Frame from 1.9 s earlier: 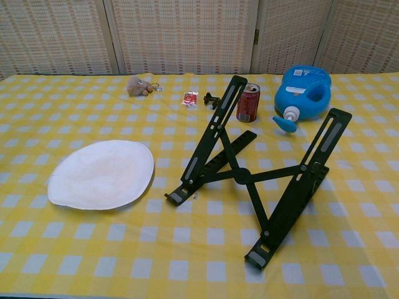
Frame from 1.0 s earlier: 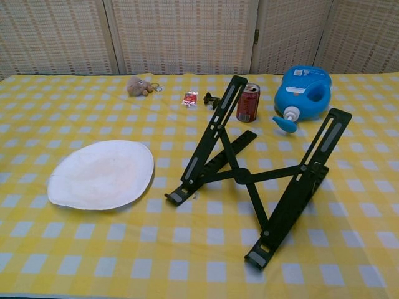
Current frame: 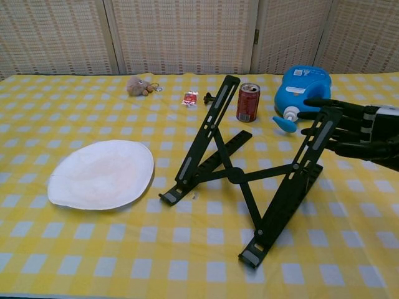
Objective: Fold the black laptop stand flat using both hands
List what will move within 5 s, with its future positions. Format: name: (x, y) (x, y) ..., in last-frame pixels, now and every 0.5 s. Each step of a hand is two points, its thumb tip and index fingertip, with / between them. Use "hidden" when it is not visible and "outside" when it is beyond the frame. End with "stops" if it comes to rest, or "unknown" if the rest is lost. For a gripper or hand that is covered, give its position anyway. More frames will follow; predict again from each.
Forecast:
black folding laptop stand: (247, 171) (230, 172) (219, 175) (218, 175) (217, 176) (216, 177) (216, 180) stops
left robot hand: outside outside outside outside outside outside outside outside (57, 157)/(85, 118) (117, 165)/(138, 144) (151, 173)/(165, 149)
right robot hand: (335, 150)/(304, 102) (333, 156)/(261, 95) (332, 178)/(238, 101) (320, 182)/(252, 105) (304, 202)/(247, 140) (298, 220)/(243, 161) (294, 240)/(240, 178) (327, 225)/(264, 148) (365, 176)/(292, 97) (352, 180)/(290, 108) (348, 183)/(288, 112)

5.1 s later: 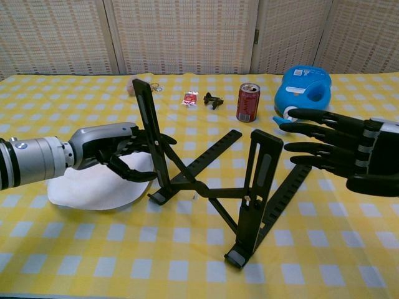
black folding laptop stand: (217, 180) (217, 180) (212, 182) (199, 181) (193, 186) (193, 186) (197, 181) (203, 180) (209, 189) stops
left robot hand: (156, 175)/(169, 149) (159, 175)/(170, 163) (156, 178)/(161, 169) (145, 180)/(150, 168) (136, 183)/(156, 160) (116, 161)/(138, 115) (106, 151)/(129, 100) (106, 145)/(131, 94) (111, 140)/(140, 89) (135, 152)/(173, 100) (159, 156)/(200, 106)
right robot hand: (347, 183)/(288, 113) (348, 186)/(289, 115) (350, 187)/(291, 115) (354, 188)/(289, 112) (334, 234)/(264, 140) (267, 207)/(227, 121) (254, 173)/(237, 103) (292, 146)/(284, 81) (340, 113)/(335, 42) (326, 155)/(296, 69) (301, 181)/(270, 135)

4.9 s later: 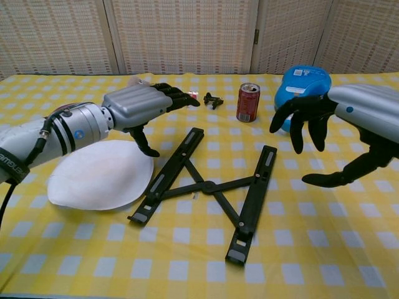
black folding laptop stand: (209, 189) (209, 189) (209, 189) (209, 189) (209, 189) (208, 189) (207, 193) (203, 198) stops
left robot hand: (158, 155)/(199, 104) (162, 158)/(201, 112) (165, 163)/(201, 115) (165, 165)/(200, 116) (165, 166)/(198, 117) (165, 169)/(201, 122) (174, 179)/(211, 129) (174, 171)/(207, 117) (160, 158)/(189, 101) (146, 153)/(174, 96) (139, 152)/(165, 95)
right robot hand: (302, 179)/(271, 131) (297, 191)/(266, 150) (287, 204)/(259, 165) (276, 206)/(249, 171) (269, 207)/(242, 174) (258, 204)/(231, 173) (243, 199)/(215, 167) (236, 200)/(191, 148) (245, 210)/(181, 166) (239, 217)/(171, 184) (232, 217)/(164, 191)

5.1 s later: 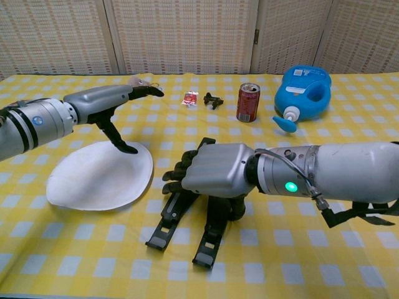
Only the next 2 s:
left robot hand: (137, 152)/(163, 95) (137, 152)/(163, 95) (132, 144)/(157, 87) (93, 124)/(112, 64) (20, 110)/(30, 42)
right robot hand: (231, 217)/(163, 192) (224, 211)/(181, 195) (226, 201)/(185, 179) (269, 171)/(216, 112) (386, 138)/(352, 57)

